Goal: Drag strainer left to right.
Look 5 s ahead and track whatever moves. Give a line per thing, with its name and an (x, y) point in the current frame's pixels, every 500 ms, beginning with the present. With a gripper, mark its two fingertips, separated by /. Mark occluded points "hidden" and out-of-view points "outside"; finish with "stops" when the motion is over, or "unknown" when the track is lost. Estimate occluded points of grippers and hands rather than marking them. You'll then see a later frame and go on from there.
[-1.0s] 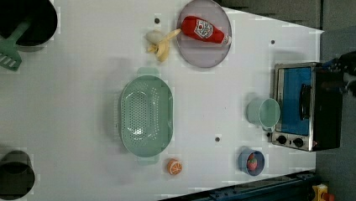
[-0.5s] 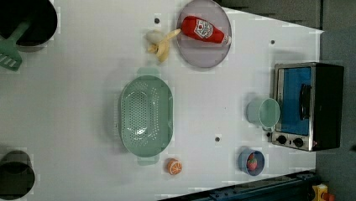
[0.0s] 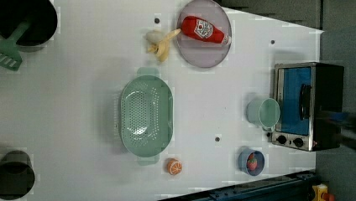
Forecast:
green oval strainer: (146, 116) (146, 116) (146, 116) (147, 116) (149, 116) (158, 114) (179, 110) (203, 110) (219, 110) (232, 112) (237, 113)
black robot gripper: (318, 114)/(335, 138) (204, 111)/(226, 133) (170, 102)/(183, 128) (156, 103)/(164, 129) (156, 100)/(163, 126) (164, 99)/(168, 124) (183, 96)/(185, 121) (206, 98)/(207, 122) (219, 100)/(220, 122) (230, 101)/(233, 123) (243, 101)/(248, 123)

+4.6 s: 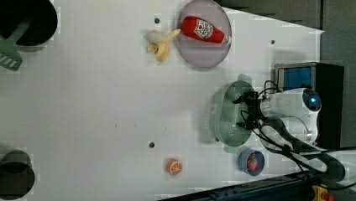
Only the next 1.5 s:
black robot gripper: (233, 102)/(236, 124) (246, 100)/(253, 123) (260, 99)/(269, 122) (303, 98)/(314, 122)

